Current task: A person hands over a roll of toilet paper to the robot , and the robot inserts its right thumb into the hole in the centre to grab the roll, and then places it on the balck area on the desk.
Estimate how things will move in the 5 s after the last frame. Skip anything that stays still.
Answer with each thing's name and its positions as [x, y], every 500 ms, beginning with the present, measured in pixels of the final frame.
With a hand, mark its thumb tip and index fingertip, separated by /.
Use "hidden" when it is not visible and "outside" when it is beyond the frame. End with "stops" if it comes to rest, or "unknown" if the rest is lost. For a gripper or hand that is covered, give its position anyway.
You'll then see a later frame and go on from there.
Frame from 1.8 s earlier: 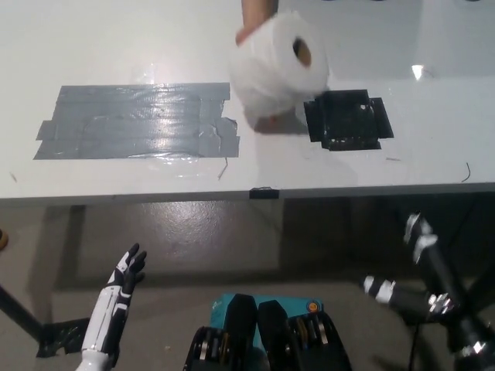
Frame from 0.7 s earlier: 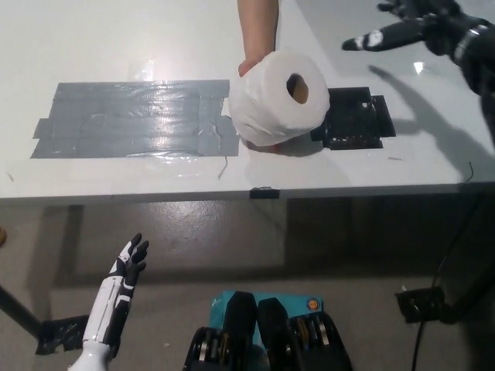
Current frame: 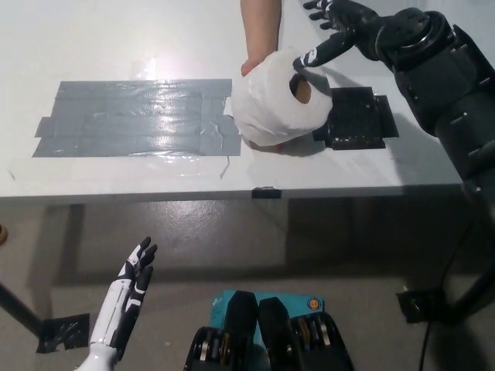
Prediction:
white toilet paper roll: [282, 97] [280, 97] [283, 93] [286, 90] [286, 90] [284, 91] [282, 91] [283, 93] [286, 88] [288, 89] [284, 96]
left robot hand: [149, 267]/[148, 237] [152, 266]/[151, 237] [152, 264]/[151, 235] [152, 263]/[152, 234] [153, 263]/[153, 234] [154, 263]/[155, 234] [155, 262]/[156, 234] [155, 261]/[156, 233] [157, 262]/[158, 233] [160, 262]/[161, 233] [165, 265]/[165, 234]
right robot hand: [293, 64]/[303, 5] [302, 63]/[311, 9] [298, 68]/[306, 10] [301, 78]/[304, 18] [306, 92]/[306, 32] [304, 96]/[306, 32] [302, 94]/[304, 26] [308, 76]/[304, 18] [306, 73]/[308, 12] [305, 80]/[307, 21] [299, 98]/[297, 45]
human hand: [243, 74]/[278, 148] [241, 73]/[276, 147] [244, 71]/[280, 145] [246, 69]/[284, 143] [246, 69]/[284, 143] [246, 68]/[282, 143] [245, 66]/[281, 142] [247, 67]/[282, 143] [250, 68]/[284, 139] [252, 70]/[286, 137] [252, 74]/[274, 142]

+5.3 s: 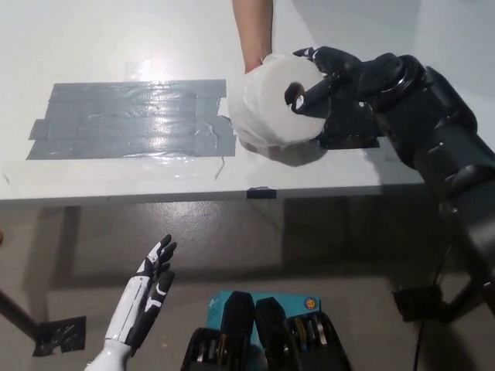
white toilet paper roll: [278, 100] [280, 95] [290, 89] [317, 55] [352, 8] [375, 29] [382, 58] [366, 73] stops
left robot hand: [170, 271]/[169, 235] [174, 261]/[170, 224] [173, 245]/[170, 207] [173, 241]/[171, 205] [172, 246]/[169, 209] [172, 250]/[167, 212] [170, 250]/[166, 213] [171, 251]/[166, 213] [174, 251]/[166, 212] [173, 245]/[166, 209] [170, 227]/[171, 196]
right robot hand: [292, 105]/[293, 53] [296, 94]/[301, 48] [308, 80]/[319, 45] [342, 51]/[362, 44] [384, 4]/[401, 5] [395, 32]/[430, 0] [389, 57]/[411, 19] [406, 78]/[389, 62] [405, 85]/[387, 73] outside [373, 91]/[392, 2]
human hand: [248, 77]/[257, 148] [244, 69]/[257, 141] [246, 63]/[266, 134] [236, 40]/[262, 92] outside outside outside outside outside outside outside

